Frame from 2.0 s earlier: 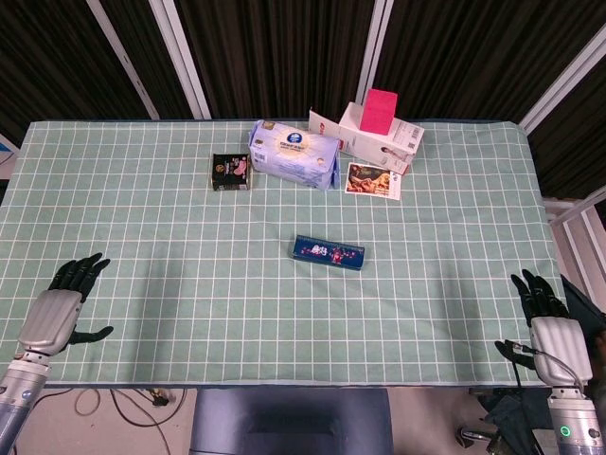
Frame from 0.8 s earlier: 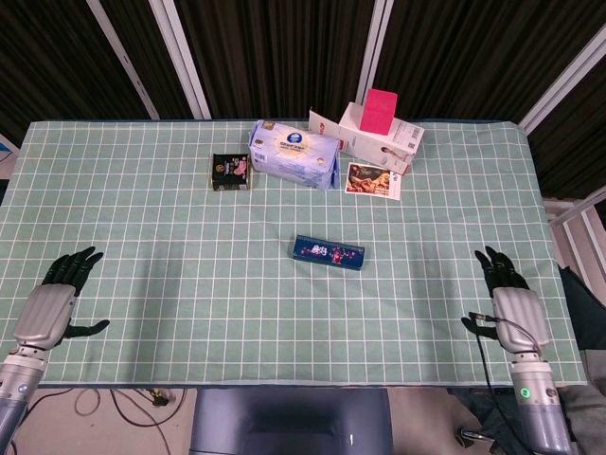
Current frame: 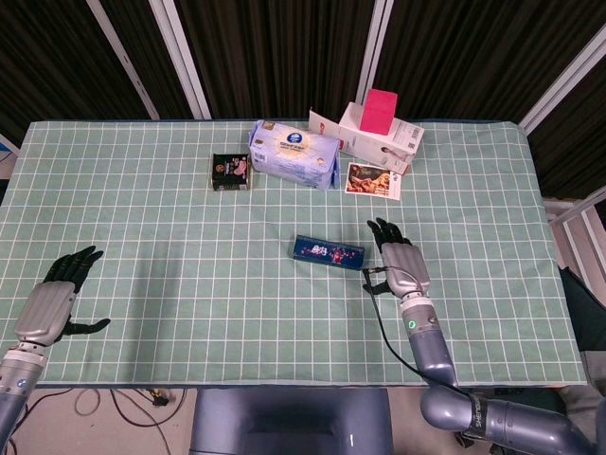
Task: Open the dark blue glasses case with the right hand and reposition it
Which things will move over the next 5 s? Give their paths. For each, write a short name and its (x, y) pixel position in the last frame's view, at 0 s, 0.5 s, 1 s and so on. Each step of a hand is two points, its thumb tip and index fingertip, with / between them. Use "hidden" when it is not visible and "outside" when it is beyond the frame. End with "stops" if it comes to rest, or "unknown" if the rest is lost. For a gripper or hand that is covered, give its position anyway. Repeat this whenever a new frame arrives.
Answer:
right robot hand: (364, 286)/(367, 221) (354, 278)/(358, 217) (351, 270)/(355, 212) (352, 264)/(357, 204) (341, 269)/(345, 210) (332, 270)/(334, 225) (322, 266)/(321, 228) (317, 264)/(314, 229) (318, 263)/(315, 232) (319, 262)/(316, 235) (320, 258)/(317, 234)

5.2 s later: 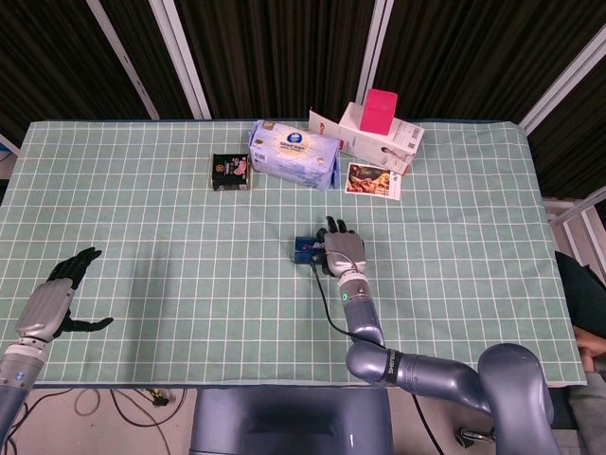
dark blue glasses case: (329, 250) (329, 241) (329, 238) (329, 238) (329, 238) (319, 250) (311, 282) (326, 304) (350, 309) (362, 308) (365, 306)
wire-rimmed glasses: hidden (325, 252) (325, 252) (325, 252) (325, 252) (319, 267) (323, 290) (343, 300) (364, 295) (370, 292) (371, 290)
left robot hand: (113, 319)/(101, 250) (112, 318)/(100, 250) (113, 318)/(100, 250) (113, 318)/(100, 250) (114, 318)/(101, 250) (115, 319)/(102, 251) (114, 319)/(102, 251) (112, 317)/(98, 249) (109, 314)/(94, 246) stops
right robot hand: (320, 256)/(318, 233) (336, 233)/(335, 203) (330, 254)/(328, 210) (349, 278)/(347, 239) (326, 284)/(321, 247) (315, 299)/(312, 268) (327, 320)/(321, 291) (357, 327)/(352, 302) (387, 322)/(384, 297) (398, 315)/(396, 290) (399, 307)/(398, 283)

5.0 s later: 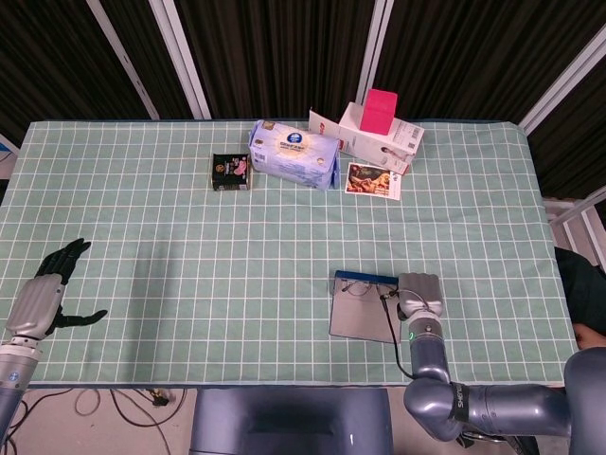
right robot hand: (399, 307)/(398, 283) (400, 299)/(400, 277) (388, 283)/(384, 259) (381, 284)/(379, 264) (375, 285)/(373, 264) (373, 285)/(372, 267) stops

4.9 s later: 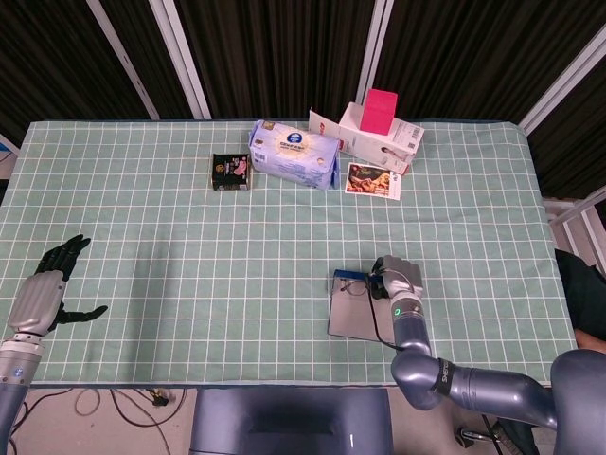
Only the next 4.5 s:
dark blue glasses case: (364, 306) (358, 299) (354, 285) (362, 276) (363, 273) (361, 262) (356, 244) (350, 231) (350, 219) (350, 216)
wire-rimmed glasses: (369, 289) (364, 281) (360, 268) (364, 264) (365, 281) (363, 283) (359, 276) stops
right robot hand: (373, 286)/(373, 272) (368, 278)/(366, 265) (366, 267)/(363, 254) (369, 262)/(366, 246) (371, 260)/(368, 244) (368, 249)/(366, 233) (363, 232)/(362, 215) (358, 219)/(357, 198) (356, 208)/(364, 166) (369, 227)/(377, 174)

